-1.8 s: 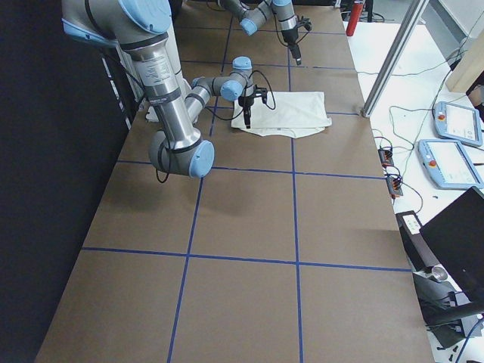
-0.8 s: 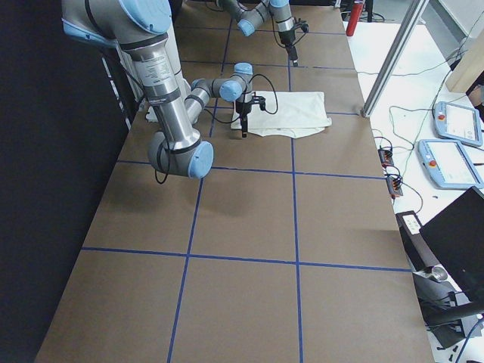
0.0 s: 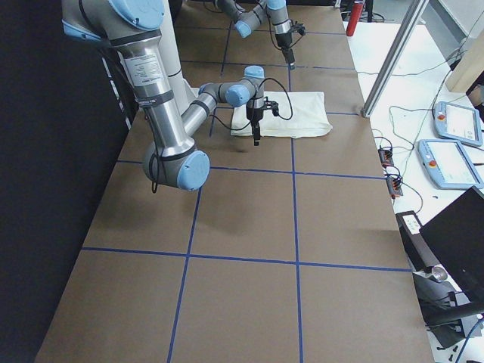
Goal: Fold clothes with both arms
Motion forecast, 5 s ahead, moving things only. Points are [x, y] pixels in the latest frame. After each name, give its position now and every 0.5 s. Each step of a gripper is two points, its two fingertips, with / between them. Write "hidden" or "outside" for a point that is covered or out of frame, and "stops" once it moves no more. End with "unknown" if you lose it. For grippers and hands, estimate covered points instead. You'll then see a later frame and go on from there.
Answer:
robot's left gripper: [289, 63]/[293, 69] [289, 63]/[293, 69] [278, 69]/[284, 74] [248, 84]/[257, 89] [237, 87]/[245, 93] [235, 90]/[242, 95] [234, 92]/[240, 97] [236, 95]/[237, 96] [236, 94]/[236, 94] stops
robot's right gripper: [253, 136]/[256, 146] [276, 117]/[279, 128] [278, 107]/[282, 120] [272, 99]/[274, 114] [271, 98]/[273, 113] [272, 98]/[274, 113] [272, 99]/[274, 113] [272, 99]/[274, 114] [271, 102]/[272, 116] [257, 104]/[250, 118] [244, 116]/[233, 127]

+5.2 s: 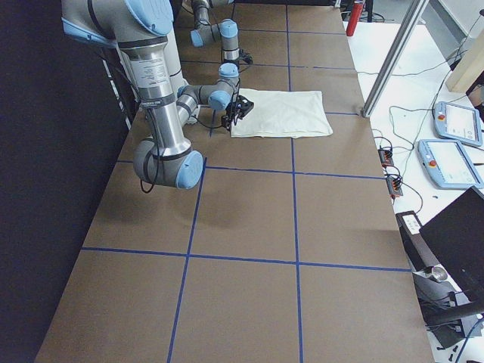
robot's left gripper: [235, 93]/[235, 93] [235, 93]/[235, 93] [235, 93]/[235, 93] [234, 93]/[235, 93] [234, 93]/[235, 93] [234, 93]/[235, 93] [234, 93]/[235, 94] [234, 92]/[235, 92] [223, 89]/[223, 89] [220, 84]/[221, 85] [252, 76]/[252, 77]
robot's right gripper: [241, 119]/[230, 130] [236, 122]/[226, 132] [236, 121]/[226, 131] [237, 124]/[227, 133] [237, 125]/[228, 133] [237, 125]/[231, 131] [237, 125]/[235, 127] [238, 124]/[237, 124] [227, 118]/[226, 118] [229, 111]/[229, 112] [265, 108]/[265, 108]

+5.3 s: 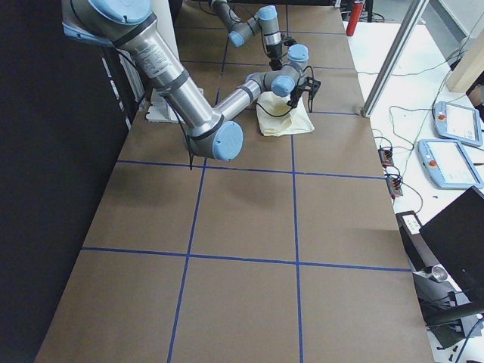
robot's left gripper: [278, 81]/[279, 81] [295, 82]/[297, 83] [298, 78]/[305, 80] [287, 84]/[295, 85] [273, 88]/[280, 88] [267, 90]/[273, 91] [266, 91]/[273, 92] [266, 91]/[273, 92] [269, 85]/[275, 86] [276, 64]/[280, 67] [288, 26]/[289, 34]
robot's right gripper: [293, 107]/[292, 107] [305, 116]/[304, 119] [310, 112]/[305, 123] [321, 113]/[316, 128] [325, 120]/[322, 136] [325, 122]/[322, 137] [326, 124]/[322, 139] [326, 125]/[323, 141] [324, 137]/[321, 154] [314, 161]/[312, 179] [300, 199]/[302, 221]

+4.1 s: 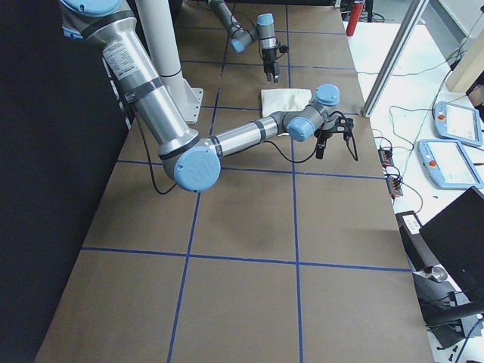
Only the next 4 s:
robot's left gripper: [270, 82]/[276, 84] [277, 58]/[281, 62] [290, 20]/[290, 28] outside/[283, 2] outside/[277, 2] outside/[276, 3] outside/[274, 1] stops
robot's right gripper: [323, 140]/[320, 157] [311, 167]/[310, 186] [298, 204]/[300, 226] [282, 221]/[283, 248] [276, 225]/[277, 252] [278, 224]/[279, 251] [278, 222]/[279, 249] [269, 233]/[269, 261] [267, 236]/[266, 264]

